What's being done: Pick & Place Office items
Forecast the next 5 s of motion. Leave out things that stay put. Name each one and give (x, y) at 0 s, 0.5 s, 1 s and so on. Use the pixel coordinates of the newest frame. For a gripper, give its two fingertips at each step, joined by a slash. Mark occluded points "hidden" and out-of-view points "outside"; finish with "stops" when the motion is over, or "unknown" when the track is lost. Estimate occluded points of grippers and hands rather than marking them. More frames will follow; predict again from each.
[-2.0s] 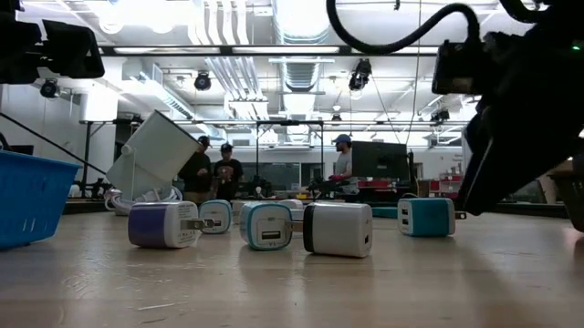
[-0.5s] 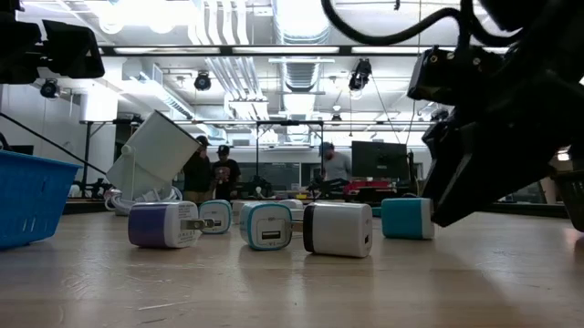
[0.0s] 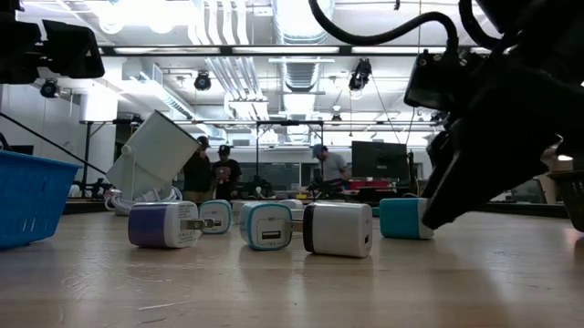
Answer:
teal and white USB charger: (407, 219) (406, 218) (405, 218) (404, 218) (403, 213) (401, 188) (448, 119) hidden hidden hidden hidden
robot's right gripper: (426, 227)/(415, 223) (401, 213)/(409, 218) (403, 214)/(409, 218) (404, 215)/(407, 217) (403, 214)/(407, 216) (403, 184)/(406, 189) (445, 101)/(443, 118) (563, 68)/(552, 93) outside outside outside

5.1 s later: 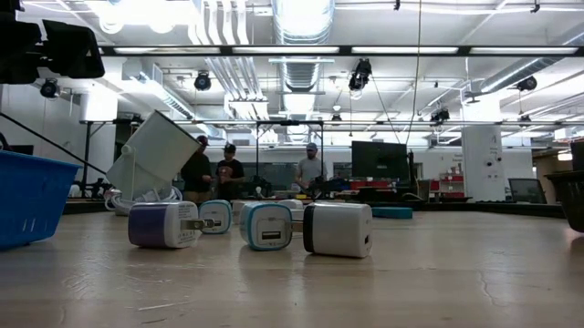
robot's right gripper: outside outside outside outside outside outside outside outside/(508, 33) (426, 23)/(434, 42) (388, 19)/(393, 40) (342, 45)/(351, 68)

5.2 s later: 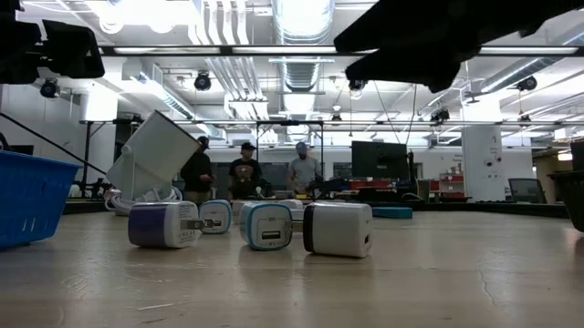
white charger with black rim: (337, 230) (337, 230) (337, 230) (337, 230) (337, 230) (337, 230) (335, 229) (334, 226) (334, 211) (344, 143) (428, 39)
robot's right gripper: (336, 48)/(346, 73) (358, 47)/(364, 79) (321, 114)/(339, 136) (324, 189)/(343, 194) (324, 223)/(342, 221) (322, 241)/(340, 239) (324, 241)/(337, 240) (326, 241)/(336, 240) (323, 224)/(334, 225) (330, 142)/(338, 152) (424, 15)/(419, 35)

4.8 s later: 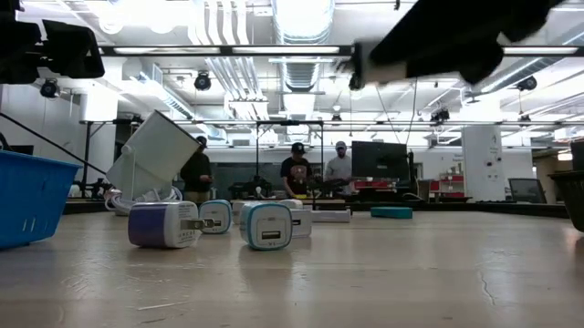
white charger with black rim: (378, 63) (503, 4) hidden hidden hidden hidden hidden hidden hidden hidden hidden
robot's right gripper: (377, 62)/(379, 77) outside/(496, 13) outside outside outside outside outside outside outside outside outside/(516, 7)

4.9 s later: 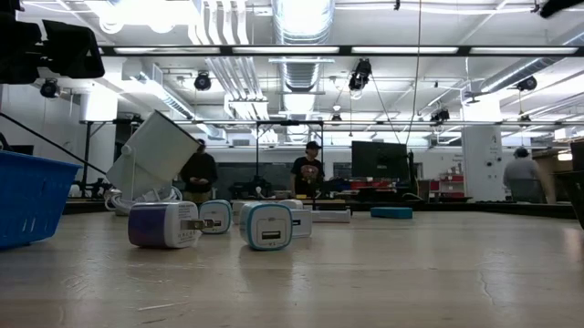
robot's right gripper: outside/(544, 13) (427, 22)/(444, 32) (390, 87)/(411, 85) (379, 95)/(397, 89) (377, 88)/(394, 81) (380, 66)/(397, 62) (370, 62)/(387, 61) (331, 66)/(348, 71) (283, 37)/(301, 65) (242, 47)/(270, 80) (232, 129)/(271, 151)

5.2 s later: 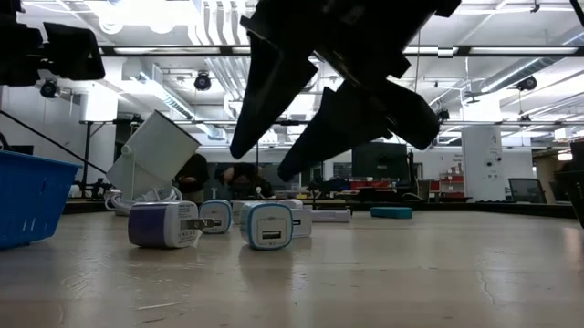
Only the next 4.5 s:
white charger with blue trim: (266, 226) (266, 226) (266, 226) (266, 226) (266, 226) hidden (257, 225) (256, 225) (255, 224) hidden
robot's right gripper: (238, 154)/(278, 173) (244, 165)/(283, 182) (244, 183)/(283, 199) (295, 114)/(327, 129) (278, 223)/(313, 223) (238, 245)/(279, 245) (236, 245)/(276, 244) (262, 230)/(300, 230) (254, 243)/(294, 241) (243, 238)/(299, 237)

